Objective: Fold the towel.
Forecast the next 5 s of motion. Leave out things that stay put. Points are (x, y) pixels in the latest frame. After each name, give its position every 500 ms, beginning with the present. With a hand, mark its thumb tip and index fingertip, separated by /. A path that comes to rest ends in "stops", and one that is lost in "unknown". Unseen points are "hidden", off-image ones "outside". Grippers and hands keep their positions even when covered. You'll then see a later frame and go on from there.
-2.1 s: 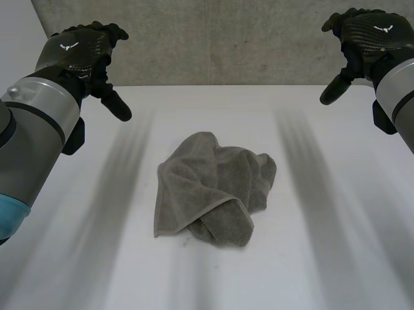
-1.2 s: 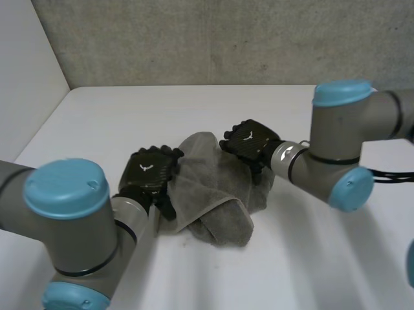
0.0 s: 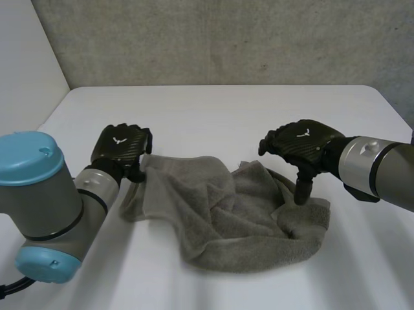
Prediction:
gray towel: (230, 214) (230, 221) (239, 204) (250, 190) (249, 201) (249, 202) (243, 198) (243, 194) (260, 199) (250, 199) (223, 195)
left hand: (140, 178)/(149, 154) (131, 223)/(148, 143) (146, 258)/(172, 184) (151, 253)/(171, 202) (153, 227)/(163, 210) (161, 223)/(171, 210) (150, 195)/(159, 182) (142, 176)/(153, 151) (169, 212)/(188, 156) (178, 192)/(193, 156) (167, 136)/(175, 126)
right hand: (299, 202)/(261, 153) (303, 225)/(270, 196) (319, 153)/(304, 139) (370, 123)/(362, 109) (392, 129)/(384, 116) (390, 134)/(381, 120) (388, 114)/(379, 101) (378, 95)/(369, 82) (350, 119)/(341, 105) (350, 100)/(343, 85) (332, 89)/(321, 58)

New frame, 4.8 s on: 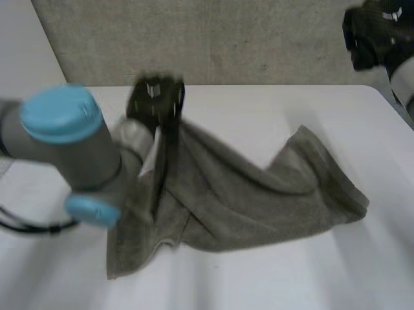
gray towel: (226, 199) (219, 189) (209, 188) (201, 189) (194, 194) (188, 199) (205, 199) (228, 197) (246, 197) (245, 201) (242, 201)
left hand: (171, 127)/(179, 117) (162, 150)/(170, 140) (144, 129)/(153, 119) (137, 117)/(146, 106) (143, 117)/(153, 107) (150, 118)/(160, 107) (151, 137)/(159, 127) (150, 160)/(158, 151) (149, 181)/(155, 174) (145, 194)/(152, 187) (141, 200)/(149, 193)
right hand: (357, 63)/(350, 49) (294, 128)/(278, 71) (266, 132)/(241, 98) (244, 144)/(215, 117) (232, 167)/(204, 125) (220, 190)/(193, 133) (237, 204)/(209, 149) (261, 215)/(232, 168) (281, 221)/(251, 182) (279, 206)/(260, 181) (278, 194)/(262, 172)

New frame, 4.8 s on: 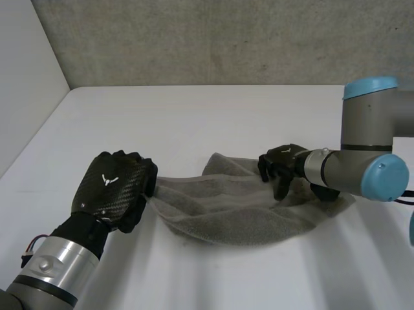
gray towel: (245, 203) (239, 198) (233, 194) (222, 146) (211, 99) (211, 100) (218, 132) (224, 165) (233, 151) (241, 137) (241, 123)
left hand: (142, 201)/(150, 194) (140, 197)/(147, 190) (137, 193)/(144, 185) (120, 119)/(127, 109) (103, 45)/(109, 33) (109, 58)/(116, 40) (131, 129)/(138, 104) (153, 200)/(161, 167) (137, 155)/(145, 132) (121, 110)/(130, 97) (113, 76)/(121, 67)
right hand: (279, 197)/(265, 180) (277, 190)/(257, 160) (274, 182)/(250, 140) outside outside outside outside (348, 170)/(339, 160) (373, 126)/(366, 113) (398, 81)/(393, 67) (389, 47)/(382, 32)

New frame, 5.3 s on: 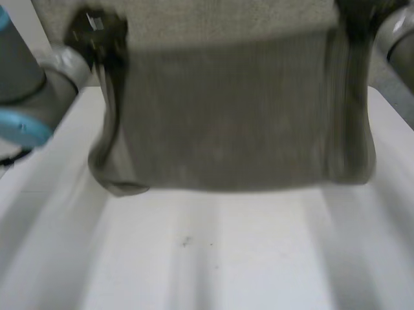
gray towel: (235, 113) (215, 76) (218, 126) (220, 146) (222, 146) (228, 153) (243, 179) (232, 171) stops
left hand: (116, 65)/(123, 53) (118, 92)/(124, 84) (132, 163)/(137, 146) (125, 186)/(131, 166) (106, 175)/(113, 160) (91, 170)/(101, 155) (96, 179)/(118, 151) (111, 156)/(131, 112) (108, 144)/(129, 93) (114, 158)/(130, 123) (119, 172)/(130, 153)
right hand: (353, 36)/(342, 22) (324, 92)/(316, 80) (333, 150)/(324, 139) (341, 173)/(331, 161) (348, 172)/(337, 160) (356, 170)/(342, 157) (359, 164)/(337, 145) (342, 150)/(320, 114) (353, 143)/(339, 95) (351, 174)/(336, 130) (349, 204)/(333, 164)

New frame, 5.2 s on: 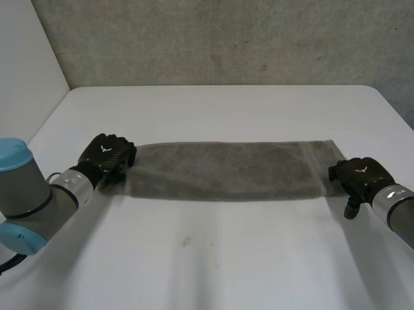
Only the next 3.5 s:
gray towel: (231, 170) (230, 170) (230, 170) (250, 175) (245, 178) (232, 180) (219, 181) (202, 182)
left hand: (122, 178)/(131, 165) (117, 188)/(131, 161) (115, 198)/(135, 154) (115, 170)/(136, 115) (136, 145)/(153, 82) (169, 165)/(184, 103) (172, 167)/(183, 104) (154, 138)/(160, 68)
right hand: (349, 216)/(332, 178) (349, 205)/(334, 175) (350, 189)/(339, 170) (297, 137)/(280, 117) (221, 163)/(204, 140) (254, 210)/(236, 176) (251, 216)/(233, 185) (169, 208)/(155, 193)

